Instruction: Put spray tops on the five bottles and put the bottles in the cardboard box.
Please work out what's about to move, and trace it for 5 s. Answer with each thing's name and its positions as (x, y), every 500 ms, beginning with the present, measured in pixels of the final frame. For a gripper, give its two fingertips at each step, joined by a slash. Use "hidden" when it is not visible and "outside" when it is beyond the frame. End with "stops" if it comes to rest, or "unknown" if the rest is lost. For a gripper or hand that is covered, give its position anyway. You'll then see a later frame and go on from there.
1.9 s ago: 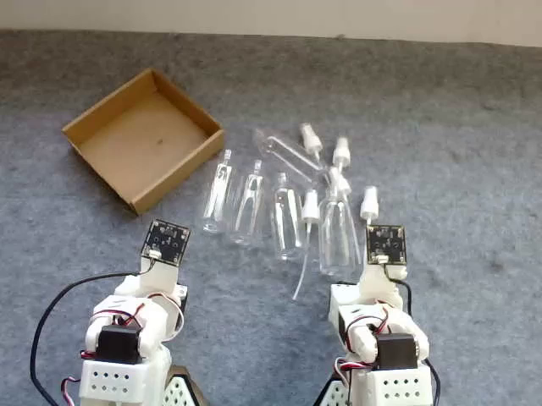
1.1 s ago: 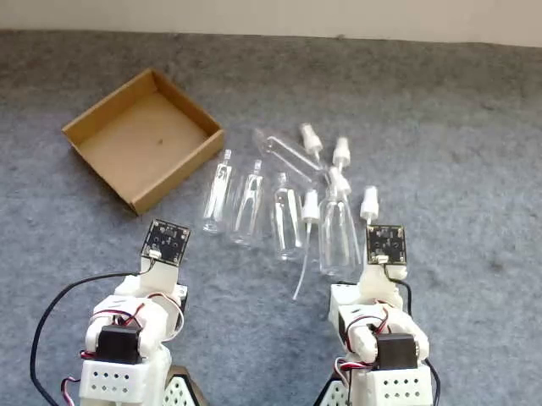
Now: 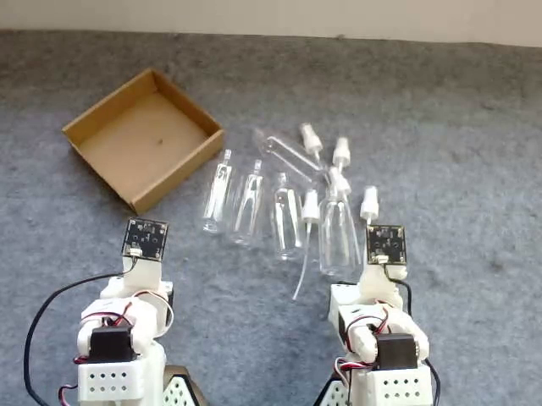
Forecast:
left gripper: (142, 278)/(148, 279) (142, 278)/(148, 279) (142, 278)/(148, 279) (137, 267)/(143, 269) (123, 244)/(129, 245) (134, 222)/(153, 228) (152, 200)/(187, 214) (187, 180)/(234, 189) (191, 185)/(239, 192) (195, 186)/(241, 193) (201, 181)/(248, 189)

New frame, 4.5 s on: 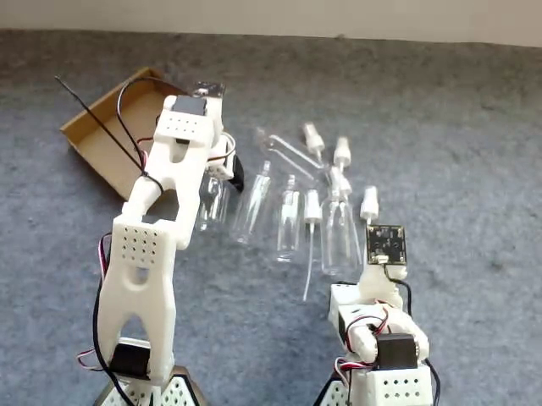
clear plastic bottle: (215, 192) (219, 187) (224, 182) (219, 187) (194, 236) (200, 243) (219, 241) (233, 247) (252, 259) stops
left gripper: (195, 186)/(241, 193) (201, 181)/(248, 189) (207, 175)/(254, 184) (199, 178)/(253, 189) (176, 216)/(233, 225) (183, 214)/(240, 225) (210, 215)/(261, 229) (224, 224)/(271, 241) (240, 239)/(287, 261) stops
right gripper: (349, 282)/(355, 282) (349, 282)/(355, 282) (349, 282)/(355, 282) (349, 282)/(355, 282) (349, 282)/(355, 282) (347, 280)/(353, 280) (340, 260)/(346, 260) (361, 255)/(372, 254) (393, 247)/(427, 239) (386, 223)/(417, 218) (379, 200)/(408, 198)

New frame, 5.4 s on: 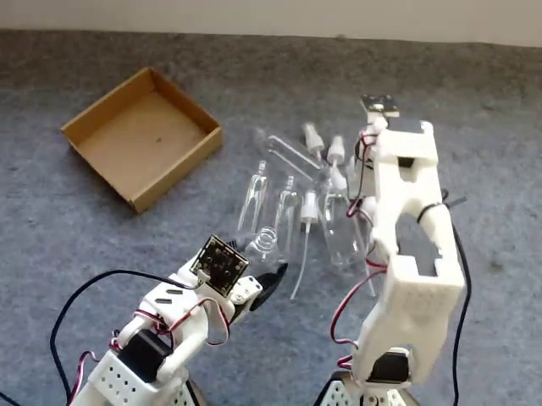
clear plastic bottle: (253, 260) (253, 260) (253, 260) (275, 270) (292, 278) (292, 278) (292, 278) (292, 278) (290, 276) (285, 270) (280, 265)
white spray top with tube: (369, 225) (370, 225) (381, 206) (375, 186) (373, 172) (385, 181) (384, 202) (361, 210) (345, 214) (321, 227) (307, 233)
left gripper: (241, 240)/(288, 262) (241, 240)/(288, 262) (241, 240)/(288, 262) (273, 246)/(312, 276) (298, 250)/(332, 288) (298, 250)/(332, 288) (298, 250)/(332, 288) (298, 250)/(332, 288) (295, 248)/(329, 285) (289, 241)/(325, 280) (285, 235)/(321, 274)
right gripper: (360, 203)/(387, 200) (361, 204)/(380, 203) (373, 183)/(391, 183) (360, 156)/(387, 154) (355, 138)/(388, 133) (375, 151)/(409, 150) (381, 176)/(411, 173) (356, 184)/(386, 181) (335, 189)/(365, 188) (310, 207)/(338, 204) (301, 224)/(330, 215)

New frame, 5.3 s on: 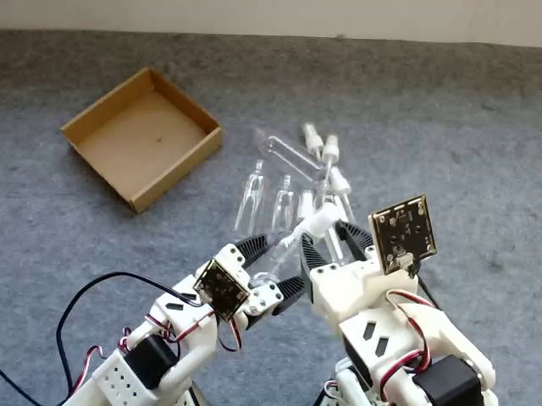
clear plastic bottle: (277, 262) (277, 262) (274, 258) (258, 239) (236, 221) (213, 207) (213, 201) (217, 197) (220, 194) (214, 194) (210, 194)
white spray top with tube: (306, 233) (300, 233) (299, 227) (277, 205) (247, 184) (220, 168) (210, 165) (195, 160) (179, 157) (181, 160) (184, 162)
left gripper: (283, 233)/(320, 270) (283, 233)/(322, 265) (275, 228)/(316, 259) (252, 209)/(299, 232) (225, 187)/(277, 203) (200, 169)/(257, 180) (189, 164)/(253, 171) (185, 168)/(247, 166) (183, 170)/(242, 162) (178, 167)/(242, 162) (176, 164)/(244, 163)
right gripper: (302, 233)/(333, 219) (288, 243)/(320, 224) (296, 259)/(327, 236) (297, 264)/(312, 252) (282, 264)/(287, 260) (263, 259)/(267, 255) (256, 253)/(260, 250) (246, 241)/(253, 236) (233, 238)/(242, 229) (216, 249)/(228, 235) (203, 258)/(217, 241)

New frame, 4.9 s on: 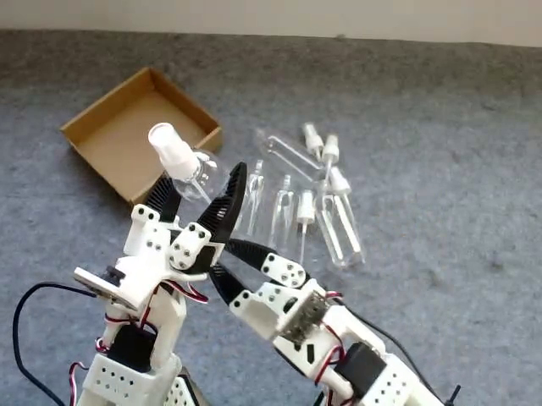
clear plastic bottle: (209, 194) (214, 194) (215, 194) (215, 194) (226, 199) (239, 203) (231, 194) (203, 183) (173, 172) (160, 161) (149, 127)
white spray top with tube: (182, 162) (193, 159) (195, 159) (196, 159) (208, 164) (209, 179) (190, 187) (164, 178) (137, 173) (142, 162) (135, 113)
left gripper: (174, 164)/(243, 162) (183, 166)/(247, 166) (184, 167)/(247, 168) (185, 167)/(248, 168) (195, 172)/(260, 175) (204, 178)/(270, 180) (192, 177)/(258, 175) (164, 167)/(229, 161) (136, 159)/(200, 149) (127, 143)/(195, 139) (117, 106)/(178, 104)
right gripper: (202, 258)/(217, 240) (205, 261)/(218, 243) (232, 227)/(239, 221) (213, 251)/(224, 237) (215, 255)/(229, 238) (231, 242)/(244, 227) (248, 223)/(257, 214) (253, 220)/(258, 216) (258, 234)/(263, 231) (259, 240)/(264, 237) (260, 242)/(265, 239)

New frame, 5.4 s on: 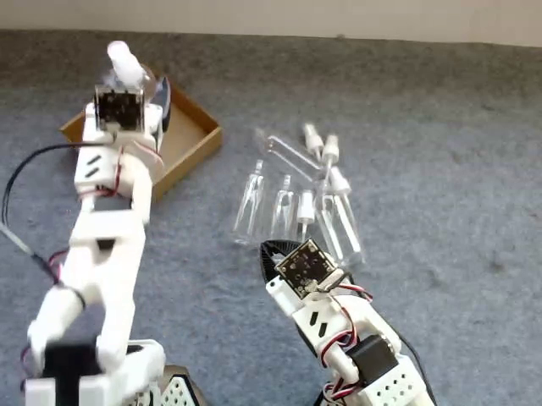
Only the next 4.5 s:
clear plastic bottle: (140, 100) (123, 76) (125, 74) (130, 78) (141, 83) stops
white spray top with tube: (130, 74) (103, 45) (111, 41) (117, 47) (132, 51) stops
left gripper: (108, 76)/(165, 76) (95, 58)/(141, 53) (104, 61)/(150, 56) (109, 67)/(155, 63) (110, 70)/(167, 69) (108, 78)/(164, 77) (103, 84)/(160, 83) (98, 104)/(159, 101) (153, 135)/(220, 140) (216, 182)/(266, 200)
right gripper: (261, 244)/(266, 241) (262, 247)/(267, 244) (262, 247)/(267, 244) (262, 247)/(267, 244) (265, 245)/(270, 242) (268, 243)/(273, 240) (269, 242)/(274, 239) (282, 236)/(287, 233) (298, 226)/(303, 223) (313, 217)/(318, 215)

